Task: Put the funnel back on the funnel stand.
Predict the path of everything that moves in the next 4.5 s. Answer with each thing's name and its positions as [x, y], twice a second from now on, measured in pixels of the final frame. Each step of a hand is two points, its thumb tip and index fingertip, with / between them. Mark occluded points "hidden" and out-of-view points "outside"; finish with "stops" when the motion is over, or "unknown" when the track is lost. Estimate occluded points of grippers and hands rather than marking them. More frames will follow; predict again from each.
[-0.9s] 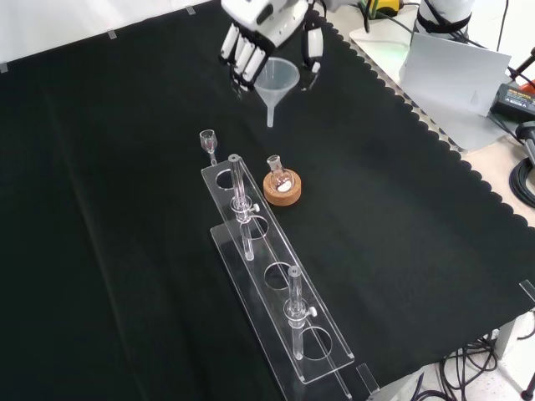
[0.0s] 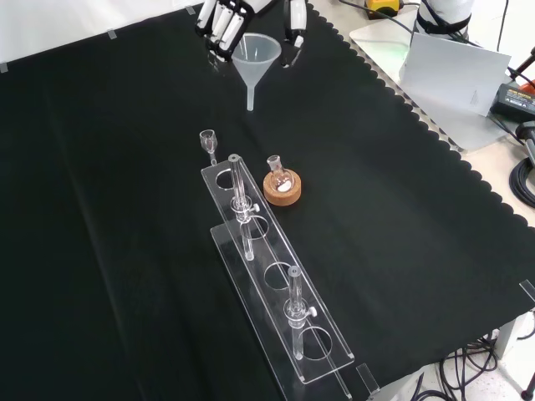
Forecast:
translucent plastic funnel: [254, 63] [246, 87] [238, 106] [223, 114] [217, 130] [219, 139] [221, 146] [223, 155] [227, 167] [227, 170]
white five-fingered robot hand: [286, 65]/[220, 68] [278, 88]/[213, 96] [271, 105]/[206, 117] [256, 114]/[191, 125] [248, 129]/[186, 144] [252, 137]/[190, 153] [251, 144]/[192, 162] [252, 153]/[193, 176] [262, 153]/[186, 178] [271, 133]/[187, 153]

